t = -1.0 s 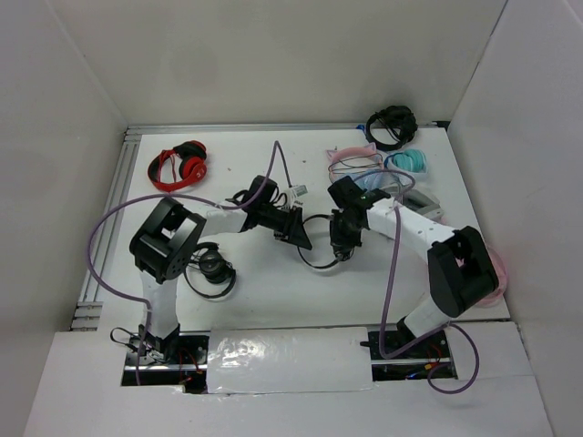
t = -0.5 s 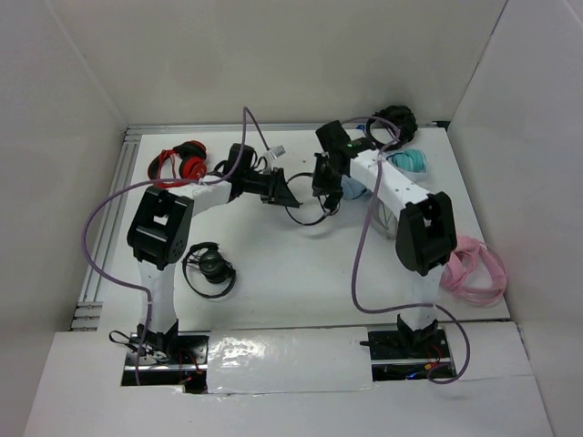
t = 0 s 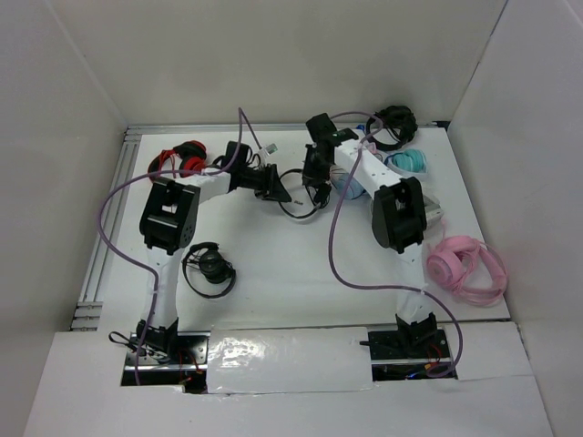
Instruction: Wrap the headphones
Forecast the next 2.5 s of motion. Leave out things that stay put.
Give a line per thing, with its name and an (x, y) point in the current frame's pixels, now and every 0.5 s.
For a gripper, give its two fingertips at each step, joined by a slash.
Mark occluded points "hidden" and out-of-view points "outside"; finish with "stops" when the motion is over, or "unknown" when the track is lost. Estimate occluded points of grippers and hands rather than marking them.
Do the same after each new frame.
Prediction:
robot's left gripper: (288, 201)/(292, 200) (286, 202)/(290, 201) (281, 205)/(295, 201) (275, 198)/(290, 195) (269, 192)/(284, 192) (247, 191)/(265, 195)
robot's right gripper: (305, 184)/(308, 185) (297, 183)/(307, 186) (295, 181)/(308, 184) (281, 180)/(306, 185) (274, 163)/(299, 167) (308, 145)/(333, 149)

